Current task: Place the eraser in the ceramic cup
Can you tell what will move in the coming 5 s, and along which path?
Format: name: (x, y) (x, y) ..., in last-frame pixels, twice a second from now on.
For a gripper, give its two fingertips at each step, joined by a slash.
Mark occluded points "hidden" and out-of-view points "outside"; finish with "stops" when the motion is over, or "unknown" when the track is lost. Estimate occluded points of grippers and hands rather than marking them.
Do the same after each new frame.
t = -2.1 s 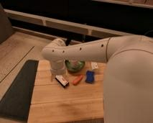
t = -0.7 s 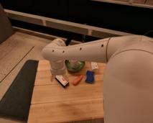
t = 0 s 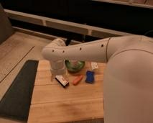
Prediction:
robot's right gripper: (53, 81)/(68, 79) (53, 81)/(68, 79) (53, 81)/(68, 79) (53, 81)/(68, 79) (53, 81)/(68, 79) (54, 81)/(69, 79) (64, 79)/(77, 72) (68, 71)/(78, 62) (66, 71)/(76, 62) (61, 72)/(69, 63) (59, 75)/(68, 66)

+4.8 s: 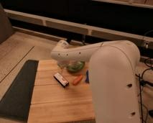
black and white eraser: (61, 80) (61, 80) (61, 80) (61, 80) (61, 80) (61, 80) (62, 80) (62, 80) (61, 76) (62, 71) (65, 64)
robot's right gripper: (60, 73)/(69, 64) (56, 76)/(65, 67) (55, 76)/(64, 68) (53, 76)/(62, 69) (52, 77)/(61, 70) (53, 79)/(61, 71) (56, 76)/(59, 73) (56, 77)/(58, 74) (54, 72)/(57, 70) (54, 67)/(57, 64) (59, 58)/(62, 55)

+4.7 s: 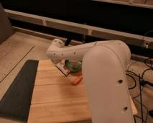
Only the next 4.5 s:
black and white eraser: (63, 69) (67, 61) (72, 54) (74, 56) (75, 55) (75, 54) (74, 53) (74, 52) (72, 52) (71, 52)
robot's right gripper: (55, 64)/(58, 62) (61, 54)/(63, 51) (63, 47)/(66, 44) (67, 47)/(70, 44) (68, 48)/(71, 45) (69, 47)/(72, 44) (68, 46)/(71, 43) (68, 45)/(70, 43) (65, 46)/(69, 43) (61, 49)/(71, 40)

